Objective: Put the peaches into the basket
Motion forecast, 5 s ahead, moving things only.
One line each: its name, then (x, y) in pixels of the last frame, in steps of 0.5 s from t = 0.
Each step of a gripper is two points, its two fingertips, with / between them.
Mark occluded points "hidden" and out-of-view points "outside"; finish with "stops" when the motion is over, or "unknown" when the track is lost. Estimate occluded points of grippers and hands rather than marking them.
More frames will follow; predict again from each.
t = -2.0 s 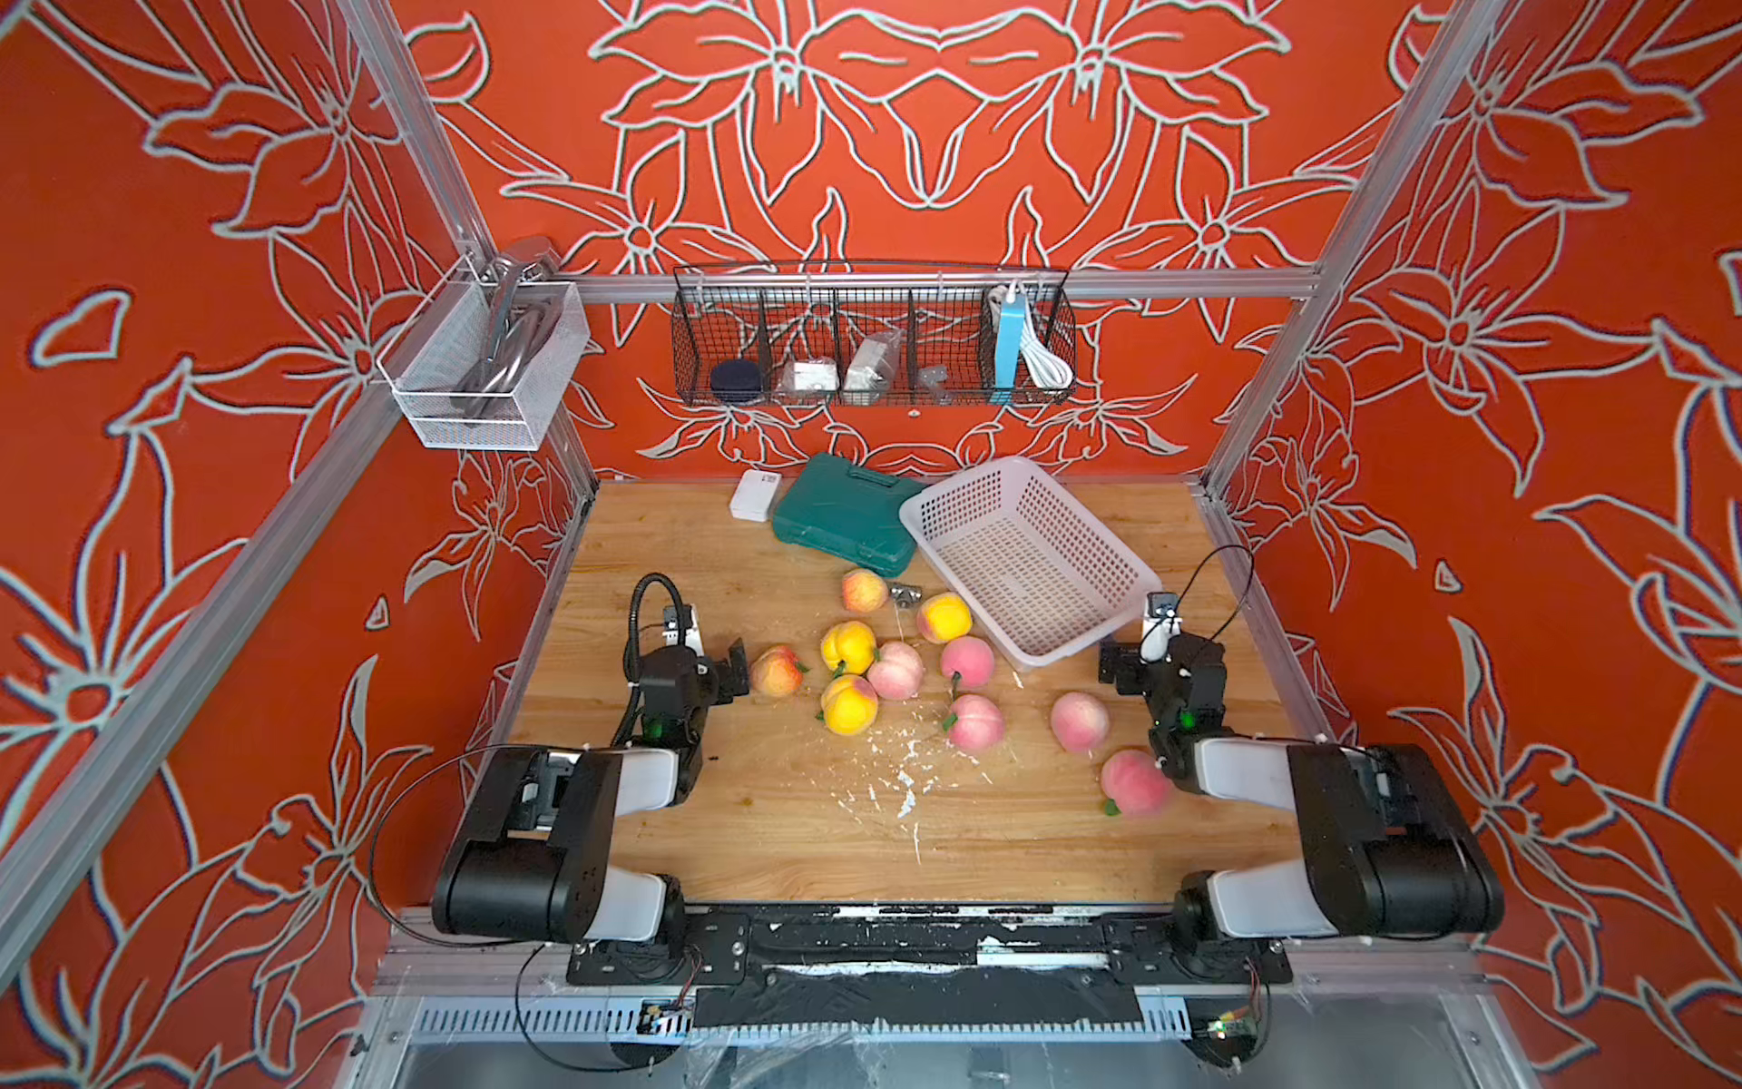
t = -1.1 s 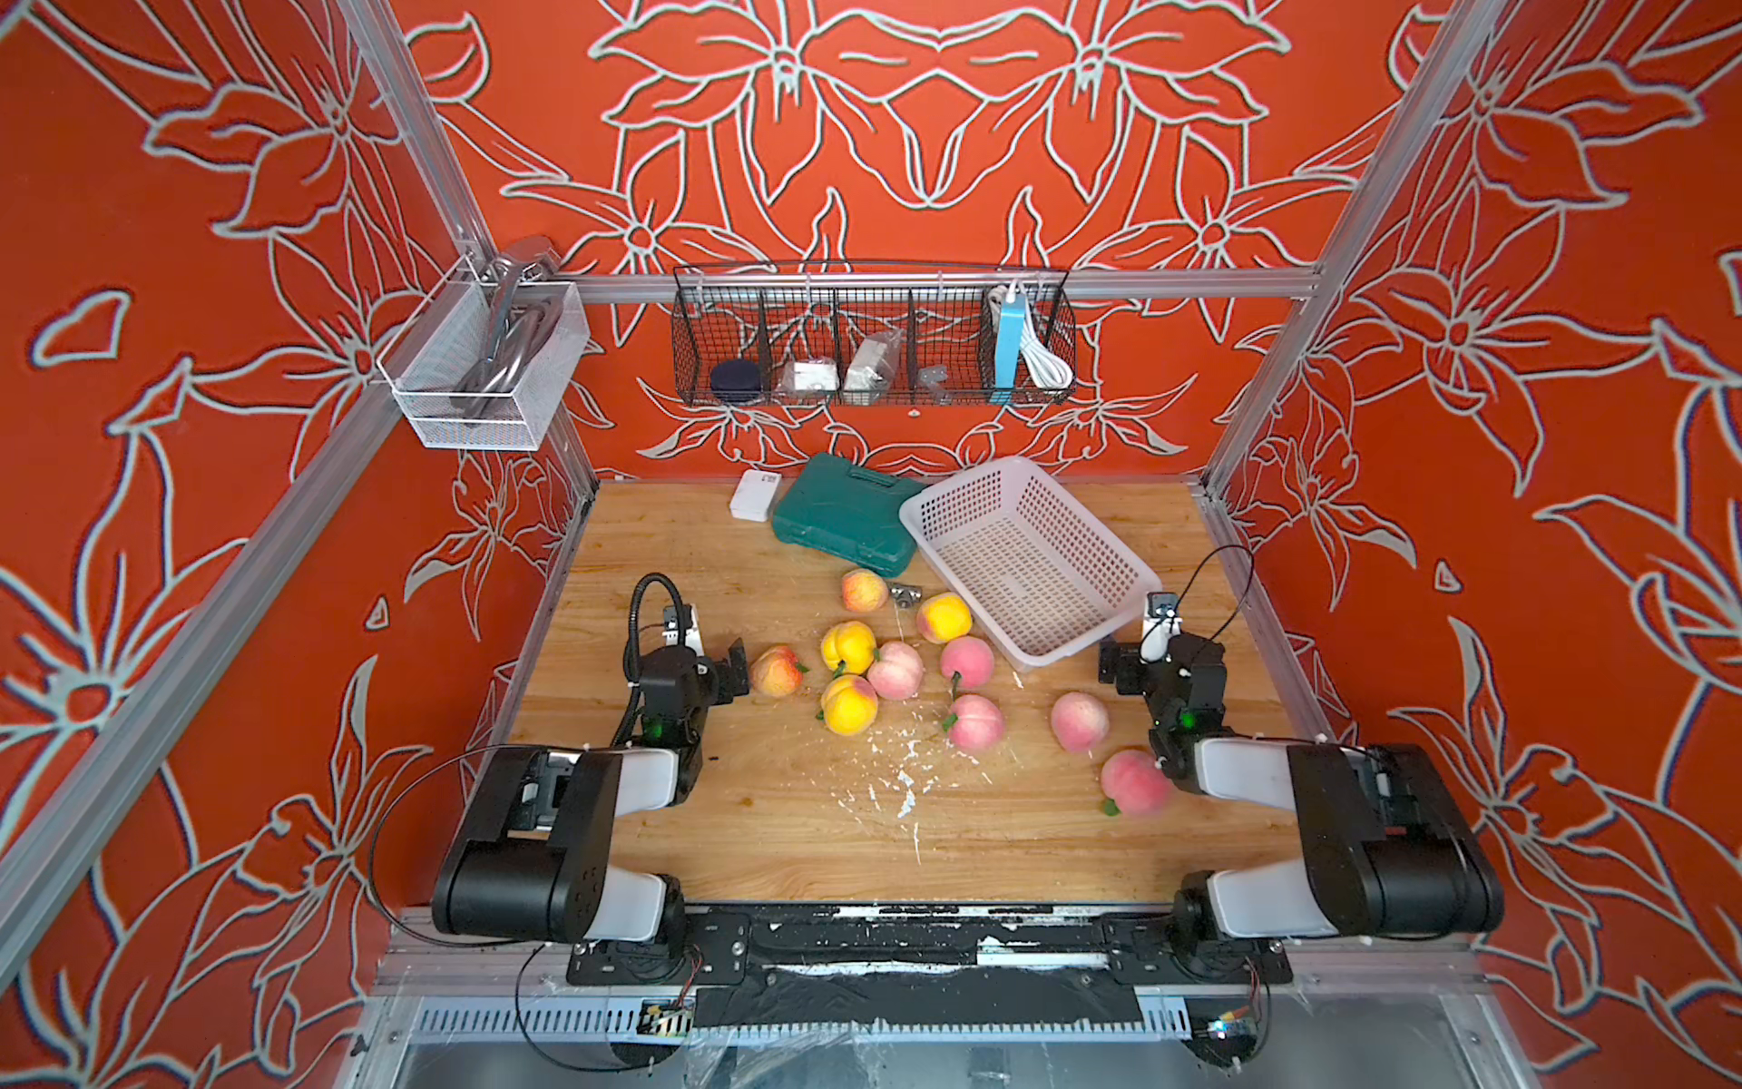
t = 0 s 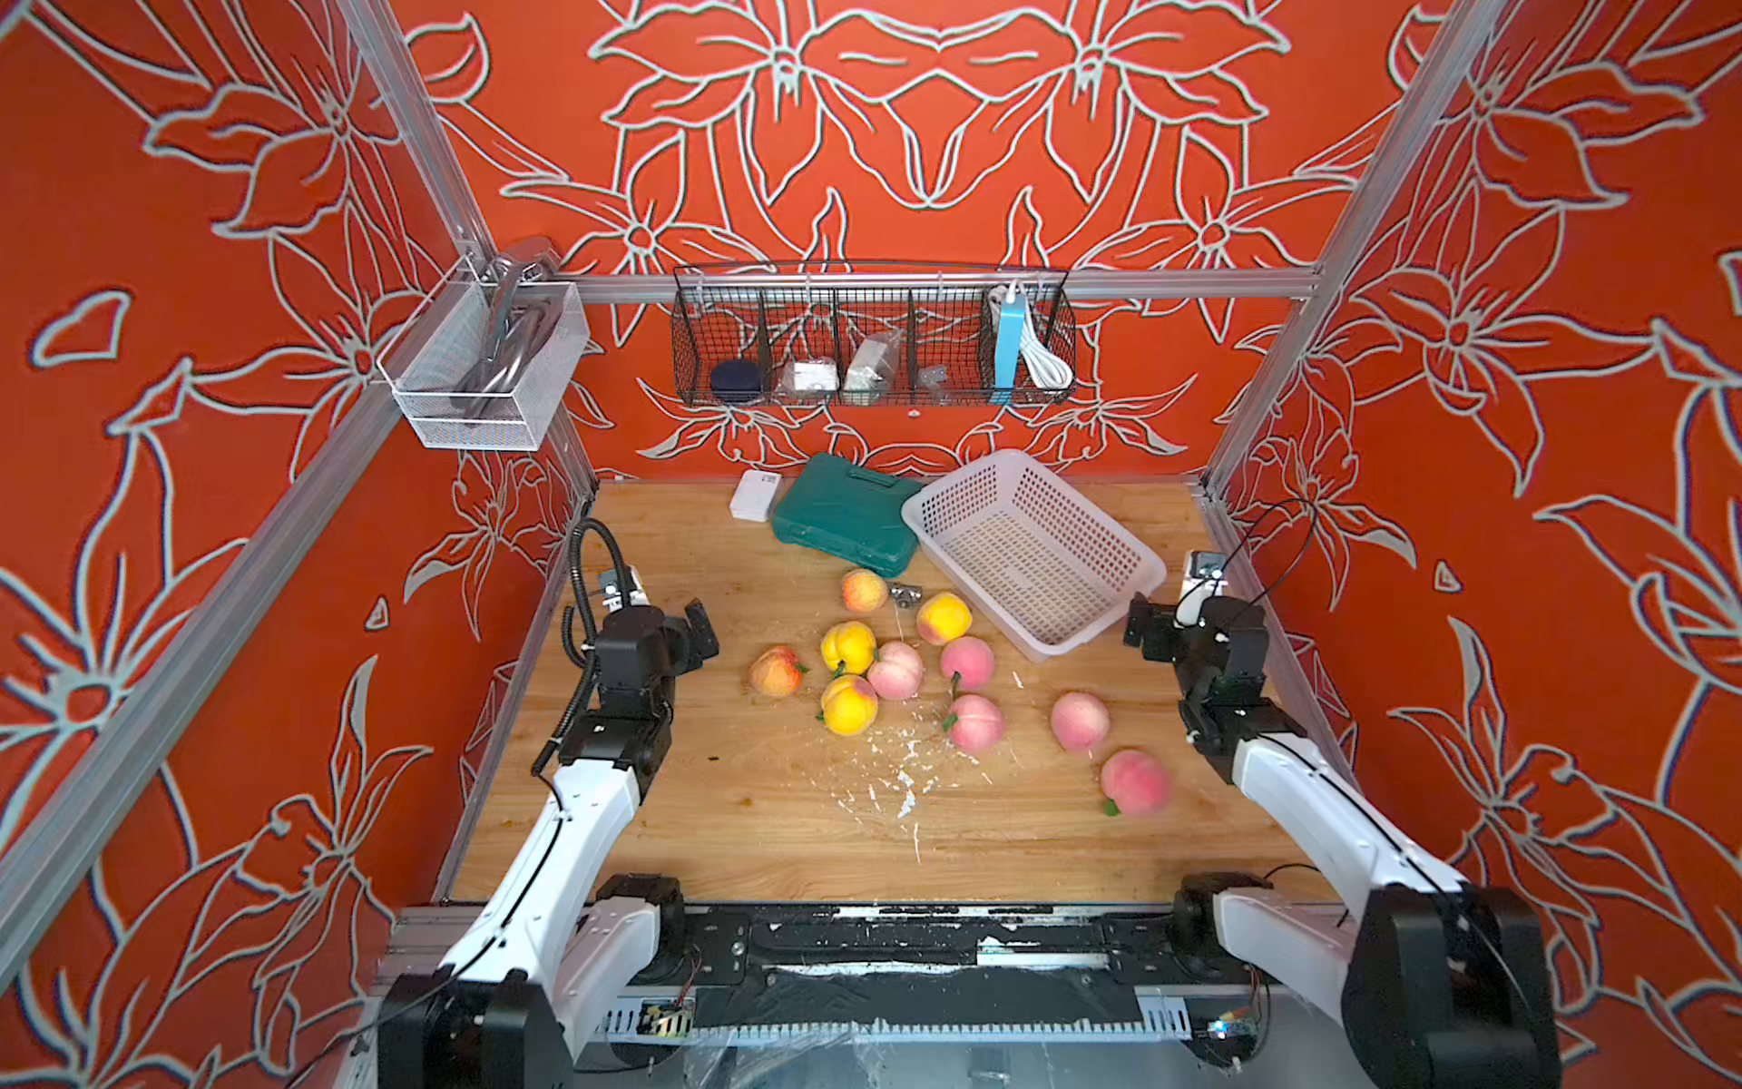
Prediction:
pink peach: (972, 721) (972, 721) (972, 721) (972, 721) (972, 721) hidden hidden hidden (980, 685) (977, 572) hidden
left gripper: (697, 602)/(716, 651) (765, 619)/(774, 669) (825, 643)/(830, 692) (849, 667)/(855, 708) (855, 667)/(860, 705) (857, 667)/(863, 702) (855, 667)/(860, 705) (855, 667)/(860, 705) (855, 661)/(861, 699) (858, 641)/(864, 676) (863, 628)/(869, 663)
right gripper: (1135, 596)/(1127, 643) (1108, 640)/(1117, 690) (1059, 700)/(1086, 751) (983, 724)/(1010, 768) (947, 719)/(974, 762) (939, 713)/(961, 757) (939, 713)/(964, 757) (945, 719)/(964, 754) (950, 686)/(972, 722) (957, 578)/(979, 613) (989, 545)/(1007, 580)

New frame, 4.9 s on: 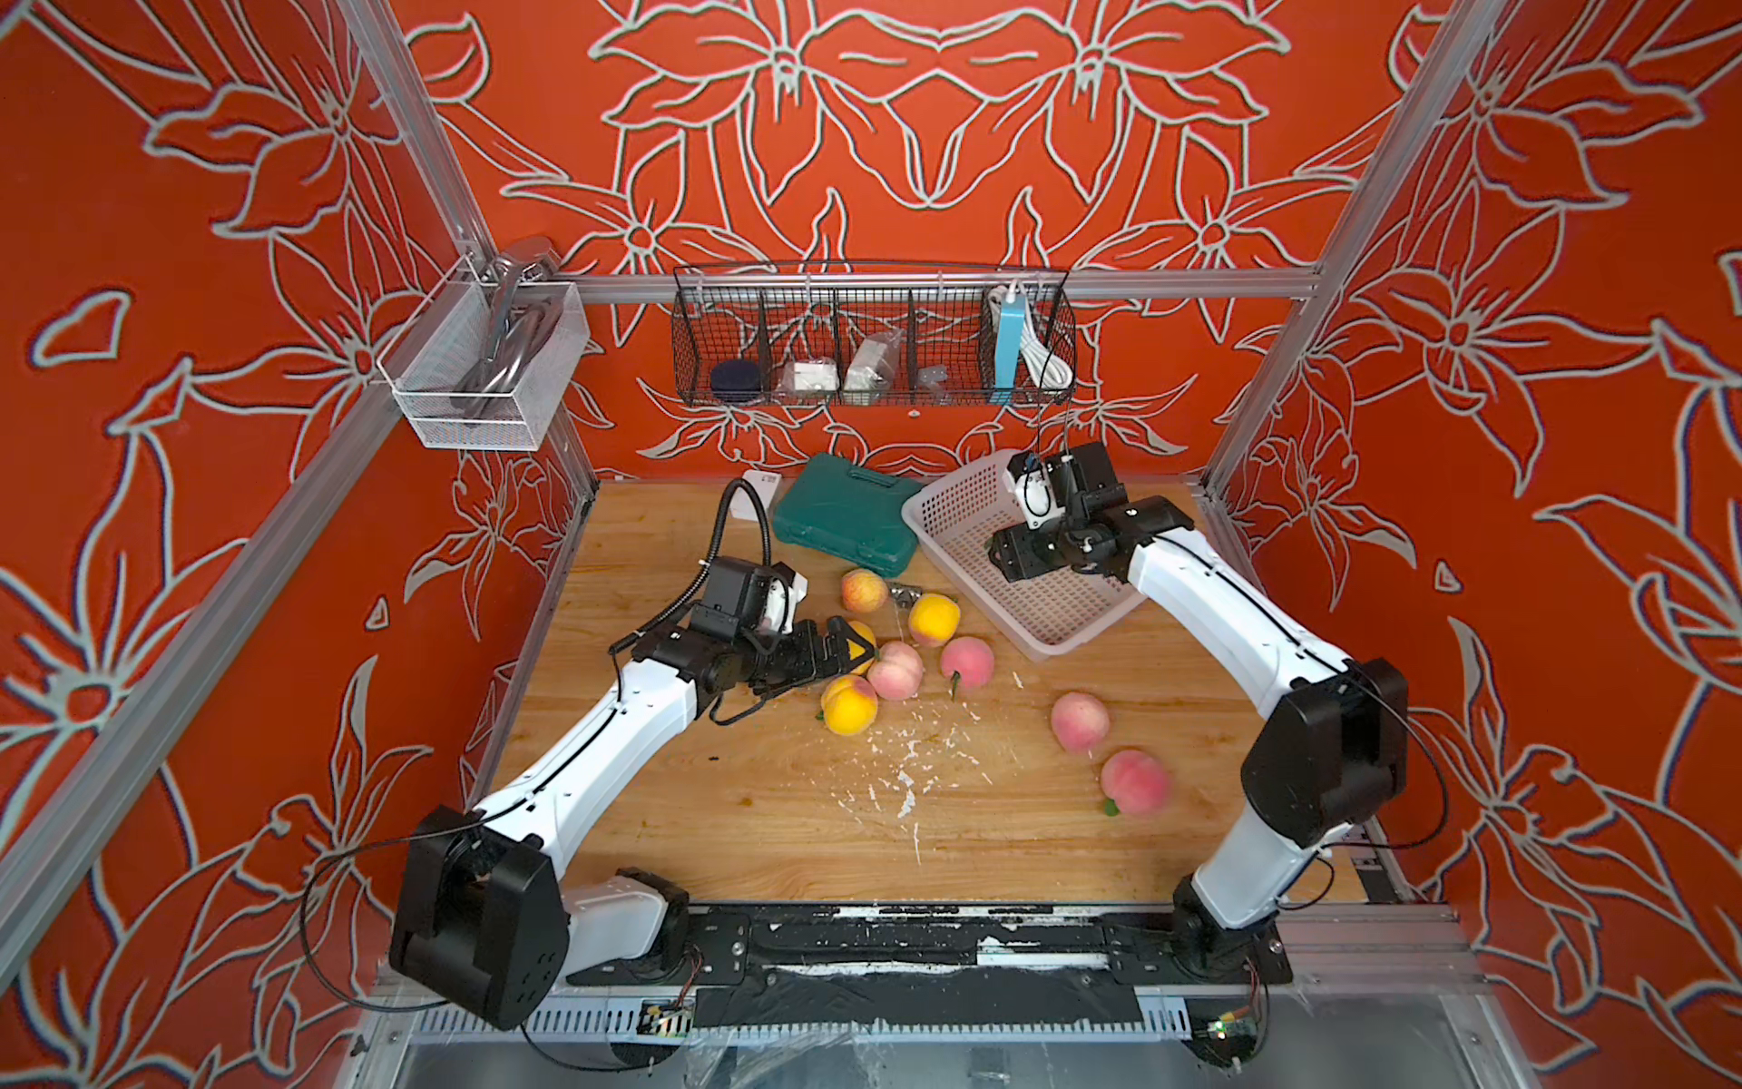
left gripper: (863, 629)/(868, 664) (867, 620)/(874, 654) (871, 613)/(879, 645) (874, 613)/(882, 645) (874, 613)/(882, 645) (874, 613)/(882, 645) (873, 614)/(881, 647) (870, 622)/(878, 654) (857, 634)/(863, 669) (810, 623)/(826, 662) (797, 621)/(809, 664)
right gripper: (988, 544)/(1007, 580) (994, 549)/(1010, 583) (999, 553)/(1013, 586) (999, 564)/(1013, 597) (999, 569)/(1013, 602) (998, 570)/(1012, 605) (996, 563)/(1010, 604) (996, 555)/(1013, 595) (991, 586)/(1014, 627) (1001, 640)/(1039, 678) (985, 640)/(1027, 676)

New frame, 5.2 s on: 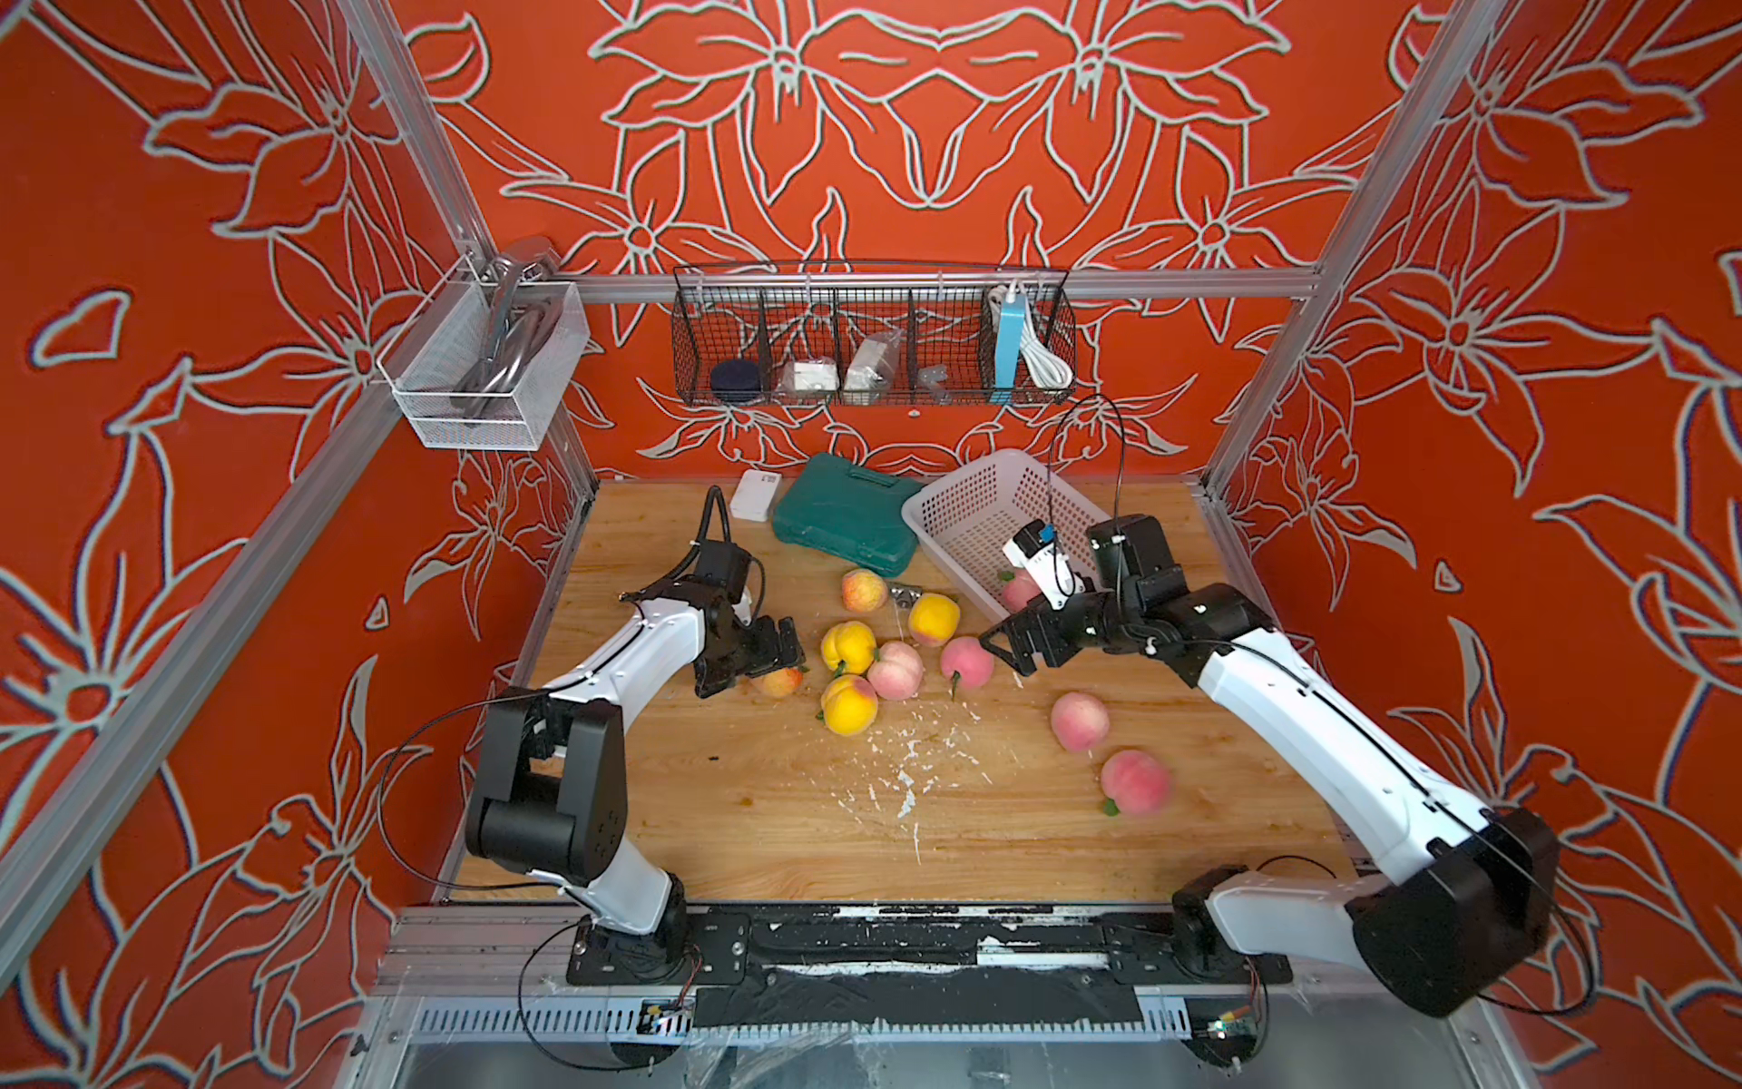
orange-red peach: (778, 670) (778, 670) (778, 670) (783, 669) (810, 661) (854, 647) (878, 640) (902, 634) (914, 632) (921, 632) (933, 627)
left gripper: (792, 621)/(803, 664) (795, 623)/(803, 667) (789, 631)/(797, 669) (788, 635)/(796, 668) (814, 626)/(823, 657) (862, 615)/(862, 639) (888, 613)/(884, 637) (913, 611)/(906, 635) stops
right gripper: (980, 640)/(1023, 675) (977, 640)/(1021, 672) (977, 640)/(1021, 674) (978, 640)/(1022, 676) (976, 639)/(1023, 677) (957, 636)/(1009, 676) (938, 642)/(991, 681) (919, 648)/(973, 687) (906, 646)/(964, 685) (902, 641)/(957, 680) (913, 635)/(961, 670)

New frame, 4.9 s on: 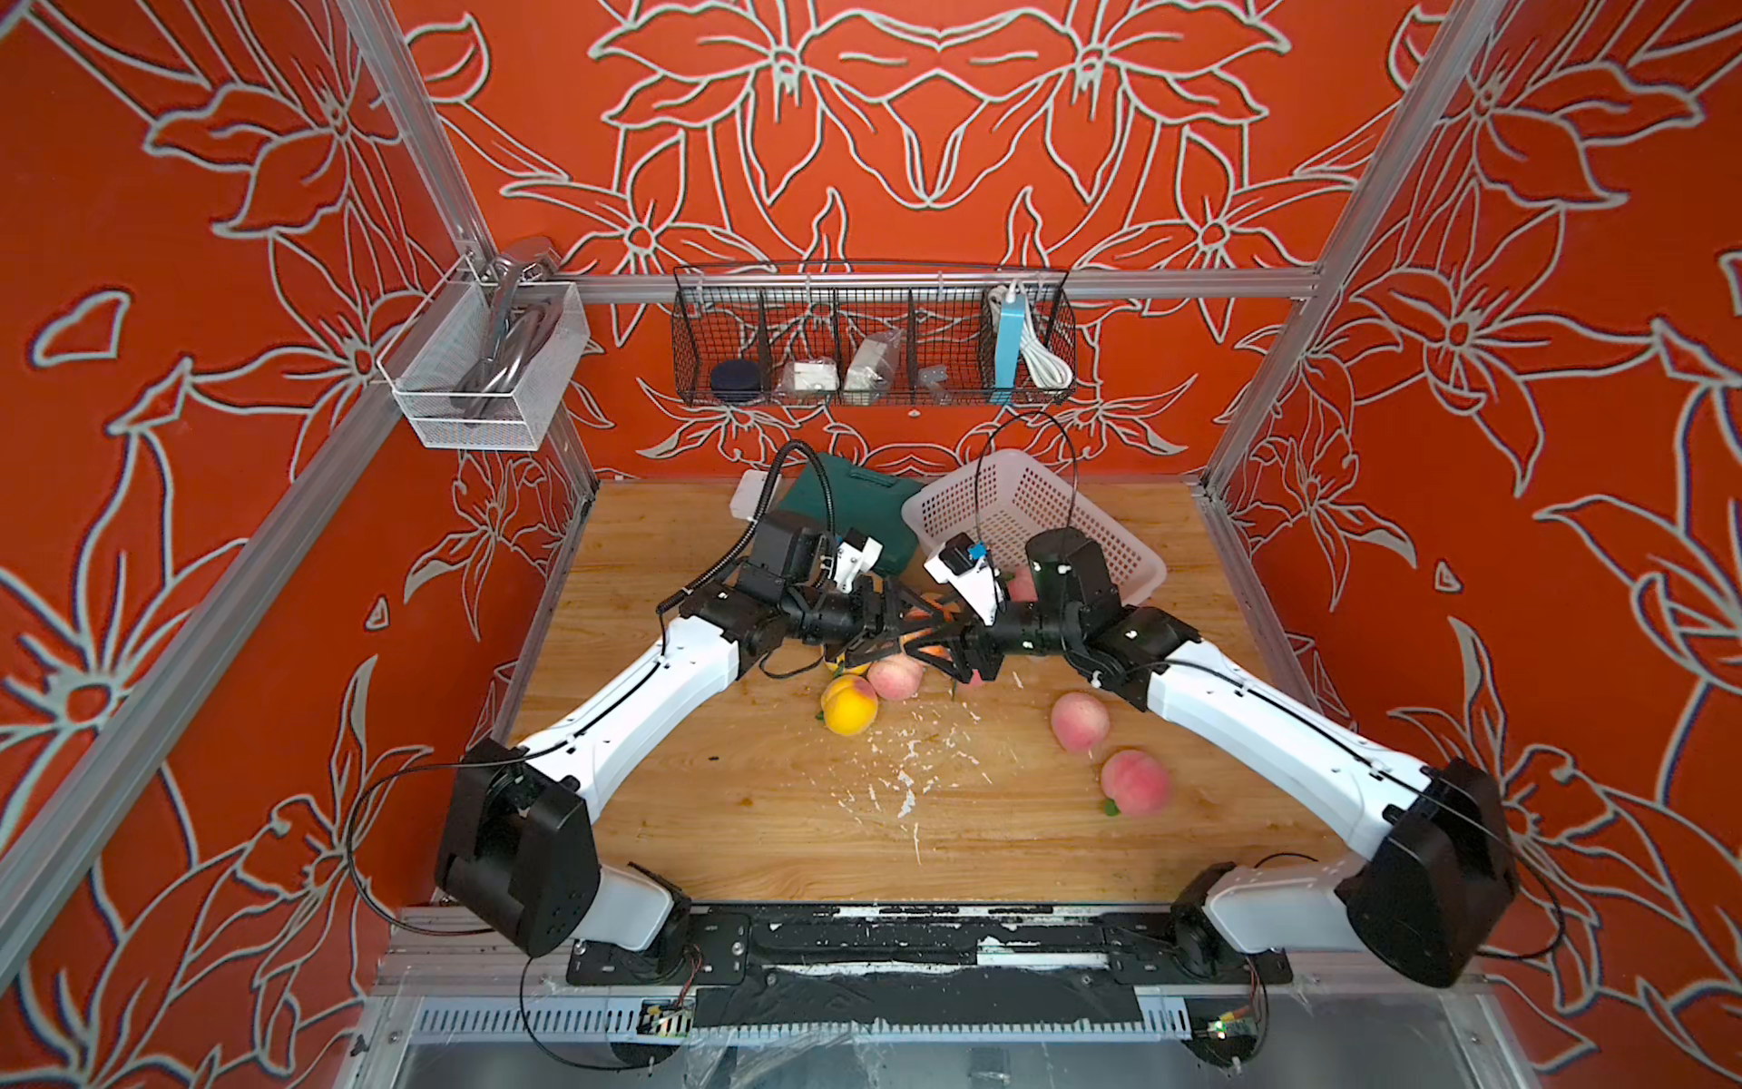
orange-red peach: (923, 632) (975, 607) (1031, 582) hidden hidden hidden hidden hidden (1072, 577) (1072, 603) (1072, 599)
left gripper: (928, 602)/(923, 645) (887, 602)/(873, 634) (864, 615)/(854, 645) (854, 620)/(850, 652) stops
right gripper: (904, 640)/(953, 675) (951, 617)/(993, 650) (1004, 582)/(1034, 615) (1048, 552)/(1063, 585) (1057, 546)/(1066, 579) (1052, 549)/(1062, 582) (1048, 550)/(1058, 580) (1048, 553)/(1056, 582) (1045, 545)/(1054, 585) (1055, 527)/(1061, 570) (1054, 553)/(1069, 599)

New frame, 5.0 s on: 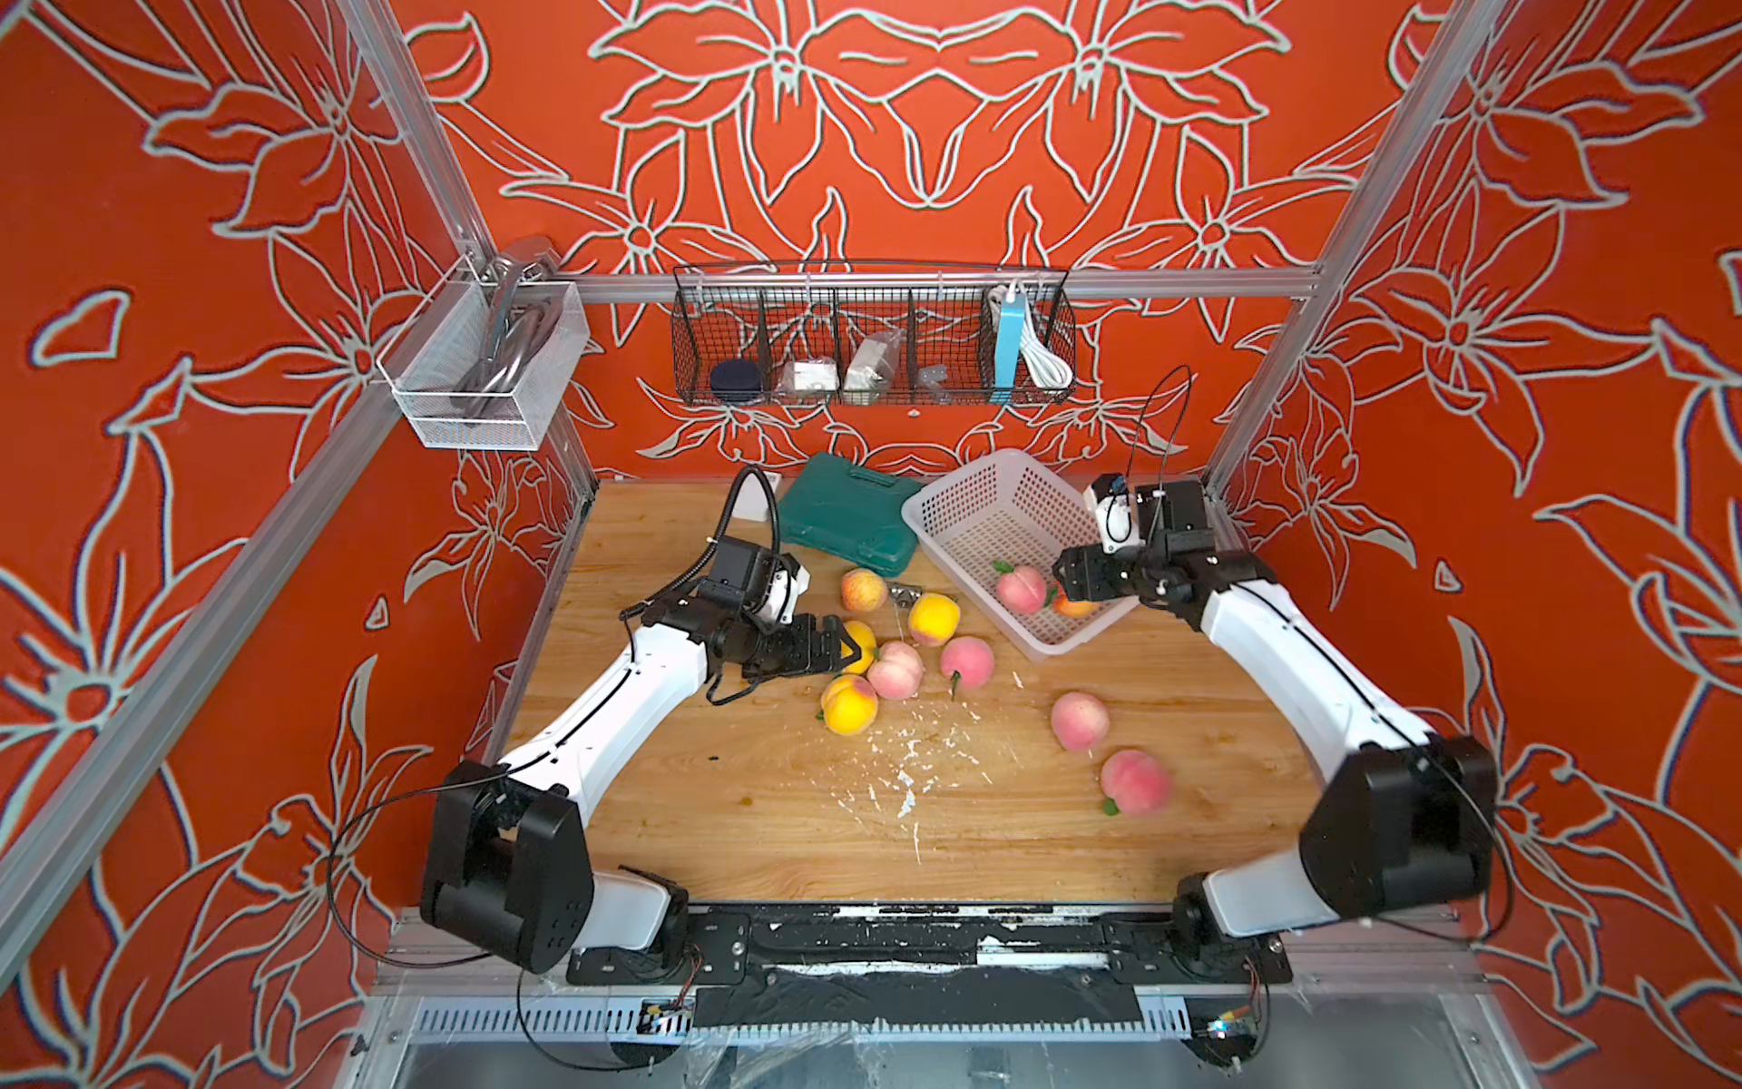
yellow peach: (849, 705) (849, 705) (849, 705) (848, 706) (844, 710) (867, 680) (896, 663) (906, 654) (906, 651) (932, 612) (972, 553)
left gripper: (857, 632)/(855, 664) (864, 644)/(866, 678) (866, 658)/(874, 697) (865, 667)/(875, 706) (861, 677)/(872, 710) (884, 652)/(892, 677) (915, 640)/(913, 662) (927, 632)/(920, 654) (928, 632)/(920, 653) (902, 621)/(901, 645) (872, 601)/(881, 628)
right gripper: (1053, 555)/(1070, 602) (1024, 626)/(1056, 671) (999, 662)/(1040, 705) (992, 665)/(1034, 707) (989, 669)/(1034, 713) (960, 691)/(1015, 735) (925, 687)/(982, 725) (905, 681)/(962, 717) (891, 670)/(948, 703) (917, 665)/(971, 700) (956, 662)/(1006, 700)

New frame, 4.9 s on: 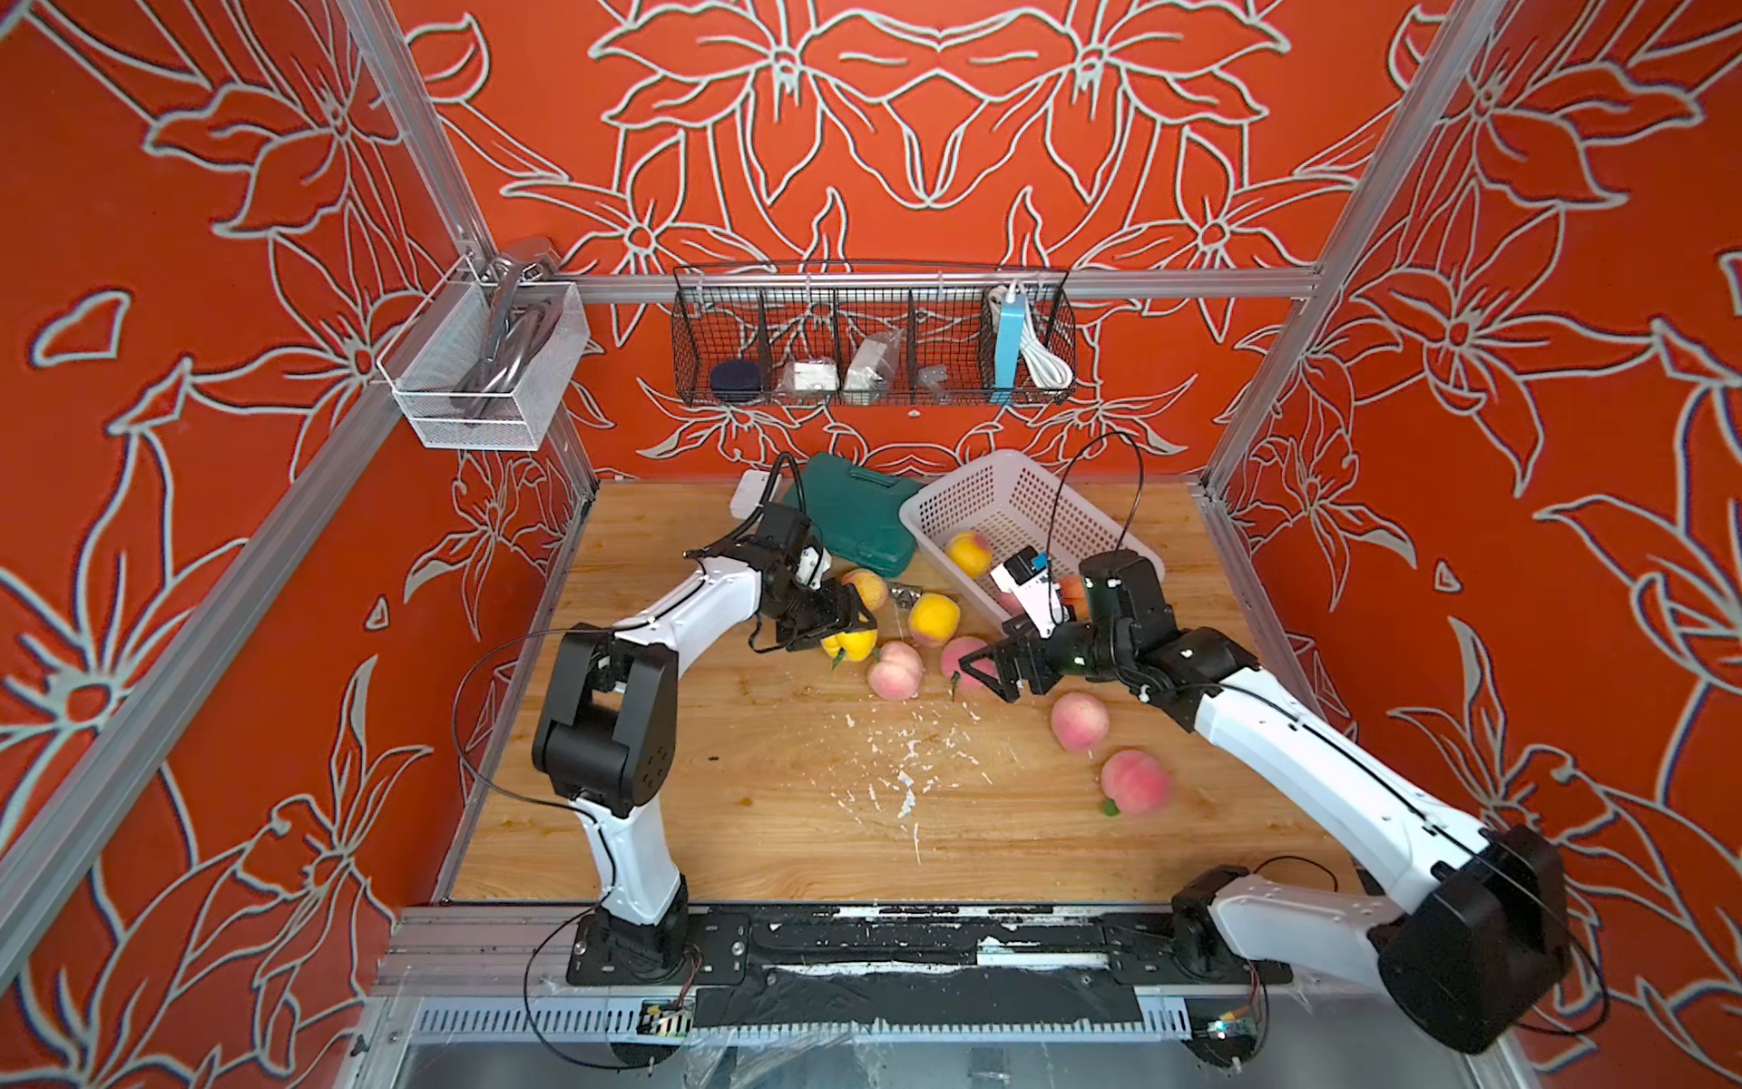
yellow peach: (849, 637) (887, 621) (904, 621) (922, 624) (935, 626) (936, 626) (943, 624) (945, 623) (949, 621) (972, 587) (998, 562)
left gripper: (860, 604)/(871, 632) (904, 594)/(909, 618) (923, 599)/(925, 618) (940, 604)/(941, 623) (952, 607)/(952, 626) (953, 607)/(953, 626) (961, 607)/(959, 626) (961, 605)/(959, 625) (950, 592)/(952, 622) (917, 584)/(912, 611) (902, 587)/(894, 611)
right gripper: (958, 662)/(1007, 700) (950, 664)/(1004, 702) (945, 662)/(1002, 700) (941, 655)/(998, 695) (935, 652)/(994, 692) (931, 653)/(993, 692) (931, 649)/(993, 685) (931, 647)/(993, 682) (933, 641)/(989, 674) (952, 600)/(992, 631) (976, 571)/(1005, 599)

